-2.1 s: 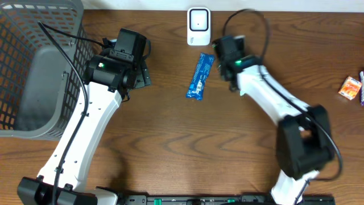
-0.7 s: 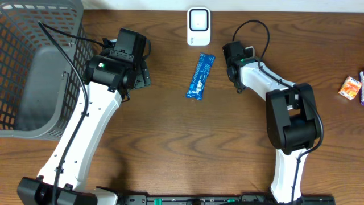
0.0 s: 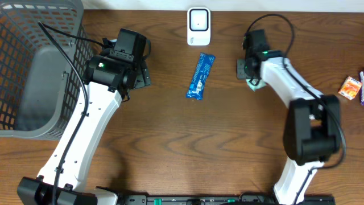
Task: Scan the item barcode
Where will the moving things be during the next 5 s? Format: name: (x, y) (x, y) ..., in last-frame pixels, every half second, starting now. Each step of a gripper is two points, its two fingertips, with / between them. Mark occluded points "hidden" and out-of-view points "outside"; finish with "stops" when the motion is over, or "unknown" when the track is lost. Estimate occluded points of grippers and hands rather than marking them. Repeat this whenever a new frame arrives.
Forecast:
mint green packet: (255, 75) (251, 69) (253, 82) (254, 83) (254, 84) (246, 72) (229, 47) (211, 22) (207, 18) (203, 15) (220, 18)
right gripper: (245, 72)/(255, 71) (251, 65)/(251, 62) (259, 79)/(260, 76) (270, 75)/(271, 70) (258, 80)/(260, 69) (242, 74)/(245, 62) (224, 53)/(226, 43) (206, 33)/(208, 24) (202, 30)/(206, 23) (198, 27)/(204, 21) (215, 28)/(221, 23)

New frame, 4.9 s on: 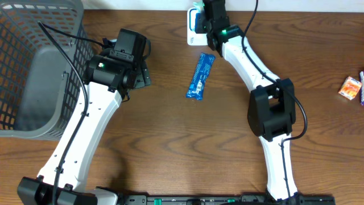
mint green packet: (202, 12) (291, 44) (346, 76) (345, 74) stops
blue Oreo pack: (200, 76) (200, 76) (200, 76) (200, 76) (200, 76) (200, 76) (200, 76) (200, 76) (199, 76) (228, 88) (243, 90)
right gripper: (198, 24)/(204, 20) (285, 40)/(292, 37) (321, 59)/(320, 53) (271, 63)/(273, 54) (221, 66)/(225, 55) (198, 69)/(204, 56) (194, 71)/(201, 58) (196, 72)/(202, 61) (199, 77)/(201, 71) (225, 80)/(235, 78) (230, 85)/(252, 79)

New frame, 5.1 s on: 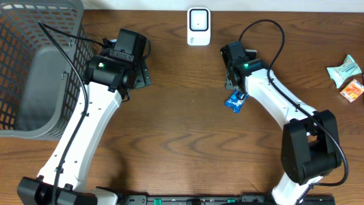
blue Oreo pack: (245, 89) (245, 89) (245, 89) (244, 89) (239, 86) (221, 83) (215, 84) (209, 86) (208, 87) (209, 87) (213, 88)
right gripper: (230, 87)/(254, 79) (229, 86)/(253, 78) (228, 86)/(252, 77) (231, 87)/(250, 79) (231, 85)/(242, 81) (219, 81)/(226, 79) (223, 85)/(224, 80) (227, 88)/(223, 81) (209, 86)/(221, 79) (197, 85)/(219, 78) (199, 90)/(219, 80)

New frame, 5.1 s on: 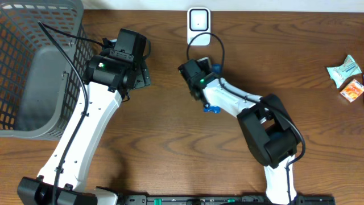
blue Oreo pack: (214, 88) (208, 80) (201, 78) (201, 79) (203, 81) (205, 82) (208, 82) (211, 82) (212, 83) (213, 83) (221, 87)
right gripper: (199, 91)/(219, 81) (203, 79)/(214, 76) (197, 75)/(199, 71) (204, 70)/(206, 66) (212, 66)/(214, 60) (213, 69)/(215, 63) (211, 74)/(214, 67) (210, 79)/(212, 72) (218, 83)/(219, 71) (214, 90)/(218, 79) (218, 94)/(223, 85)

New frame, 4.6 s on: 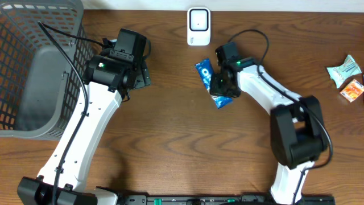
blue Oreo pack: (213, 83) (224, 88) (224, 88) (223, 87) (222, 87) (222, 87) (222, 86) (220, 79) (210, 50) (205, 24) (218, 21)
right gripper: (212, 92)/(217, 81) (219, 95)/(224, 85) (216, 73)/(229, 71) (215, 71)/(228, 70) (212, 75)/(229, 70) (208, 88)/(229, 76) (212, 91)/(230, 81) (213, 84)/(226, 76) (206, 55)/(218, 50) (199, 30)/(211, 26) (213, 25)/(225, 22)

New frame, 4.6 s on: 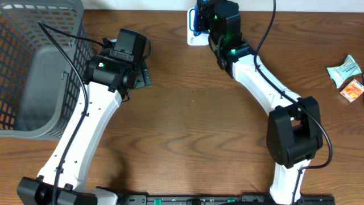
blue Oreo pack: (204, 20) (222, 21) (241, 22) (259, 23) (296, 48) (332, 74) (339, 79) stops
right gripper: (198, 25)/(210, 21) (217, 25)/(229, 22) (236, 25)/(247, 22) (255, 25)/(266, 23) (294, 41)/(299, 36) (333, 56)/(332, 50) (333, 61)/(326, 51) (305, 66)/(289, 52) (306, 71)/(286, 61) (282, 104)/(267, 94) (263, 130)/(253, 120)

